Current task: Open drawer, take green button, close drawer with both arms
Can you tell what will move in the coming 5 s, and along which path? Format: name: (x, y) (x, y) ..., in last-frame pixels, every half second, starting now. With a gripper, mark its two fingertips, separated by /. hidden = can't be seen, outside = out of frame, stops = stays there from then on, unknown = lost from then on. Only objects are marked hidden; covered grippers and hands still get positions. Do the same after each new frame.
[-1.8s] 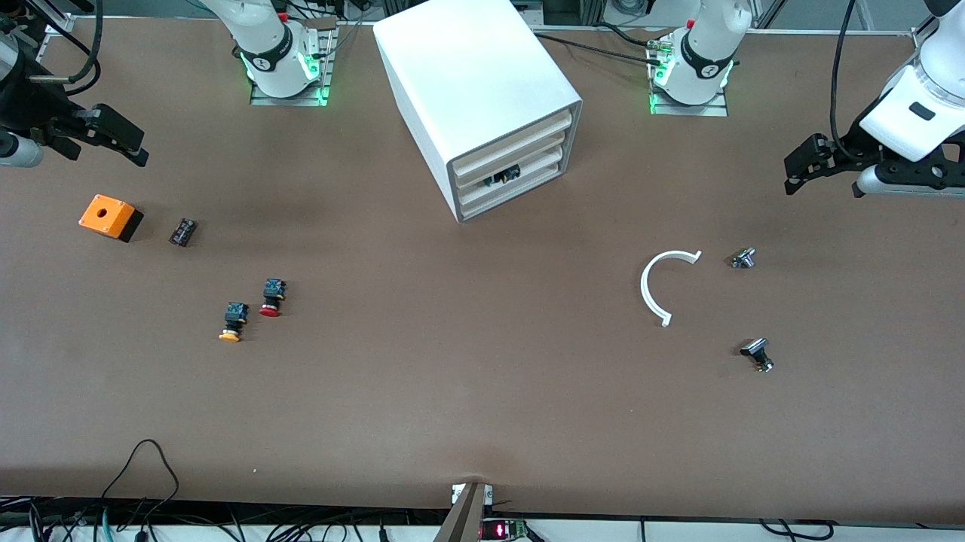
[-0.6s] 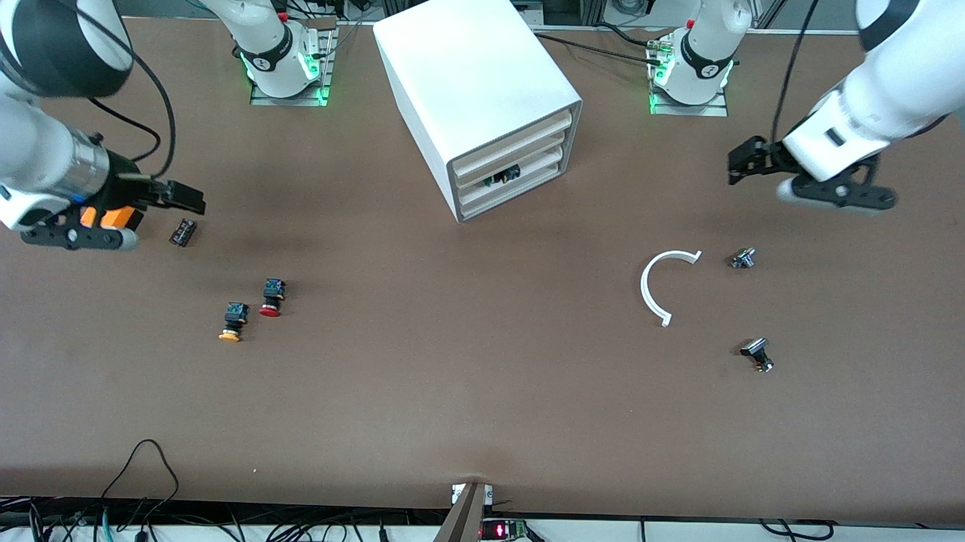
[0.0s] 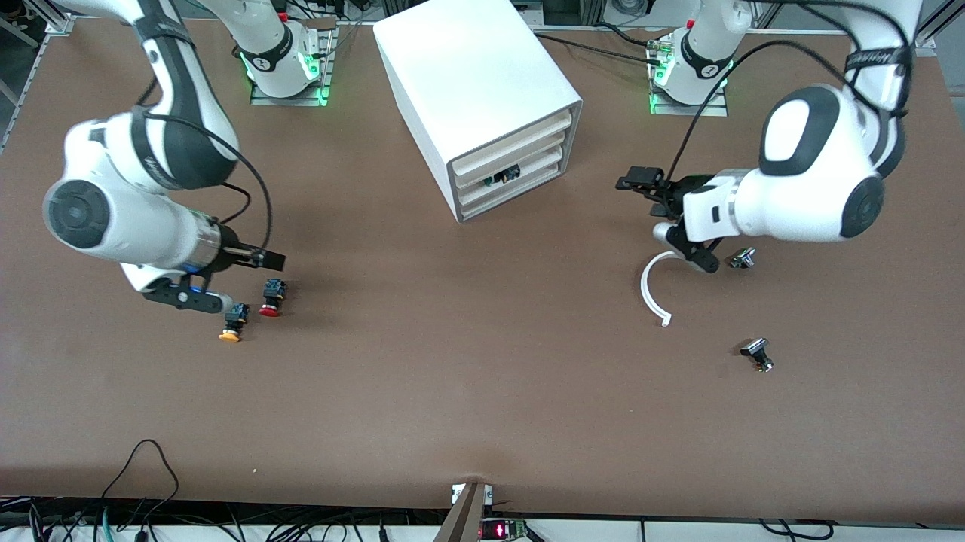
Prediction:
white drawer: (495, 160) (495, 160) (495, 160) (495, 160) (495, 160) (505, 173) (516, 188) (521, 194) stops
green button: (502, 176) (502, 176) (502, 176) (502, 176) (502, 176) (512, 192) (523, 211) (527, 219) (528, 222) stops
robot's left gripper: (618, 185)/(649, 209) (577, 189)/(596, 217) (537, 173)/(549, 196) (535, 174)/(543, 195) (527, 163)/(532, 179) (527, 167)/(528, 172) (539, 190)/(539, 194) (556, 218)/(558, 224) (569, 222)/(578, 245) (619, 217)/(637, 241) (638, 205)/(666, 218)
robot's right gripper: (235, 254)/(279, 264) (288, 255)/(328, 272) (316, 252)/(353, 273) (350, 247)/(385, 270) (382, 245)/(416, 270) (406, 253)/(437, 283) (431, 263)/(458, 298) (482, 246)/(507, 281) (519, 220)/(545, 250) (520, 217)/(546, 245) (530, 221)/(543, 235)

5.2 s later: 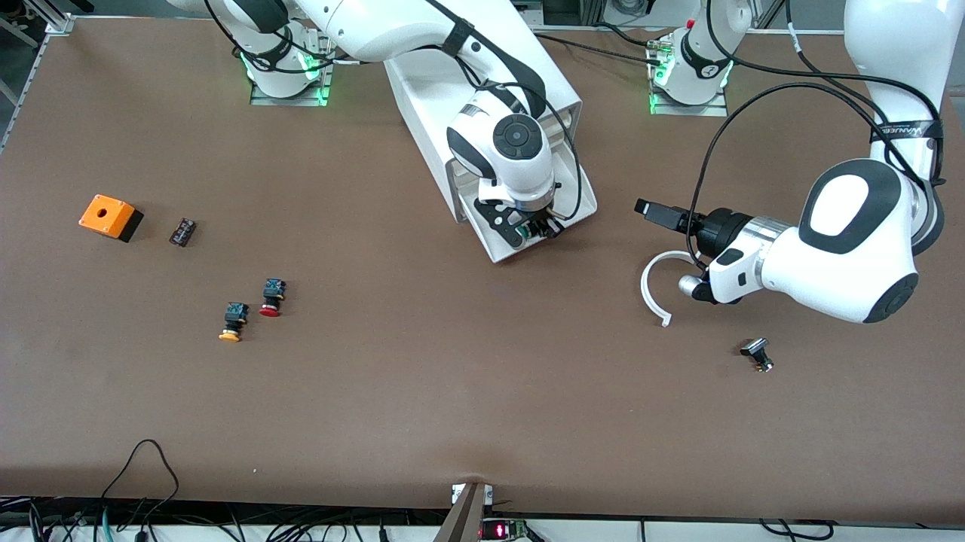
white drawer: (526, 200) (526, 200) (526, 200) (526, 200) (518, 191) (501, 166) (495, 160) stops
green button: (532, 227) (498, 249) (424, 288) (357, 302) (329, 300) stops
robot's left gripper: (637, 205)/(670, 213) (610, 218)/(656, 213) (564, 260)/(606, 245) (553, 261)/(590, 246) (532, 241)/(568, 227) (507, 209)/(543, 197) (495, 192)/(531, 181) (503, 215)/(540, 203) (588, 249)/(634, 245) (702, 268)/(755, 273) (779, 211)/(841, 213)
robot's right gripper: (534, 220)/(545, 232) (511, 228)/(525, 240) (426, 274)/(445, 279) (352, 293)/(370, 294) (316, 298)/(332, 296) (303, 300)/(336, 296) (240, 304)/(287, 301) (173, 268)/(227, 266) (116, 223)/(173, 226) (88, 180)/(147, 185) (86, 172)/(146, 177)

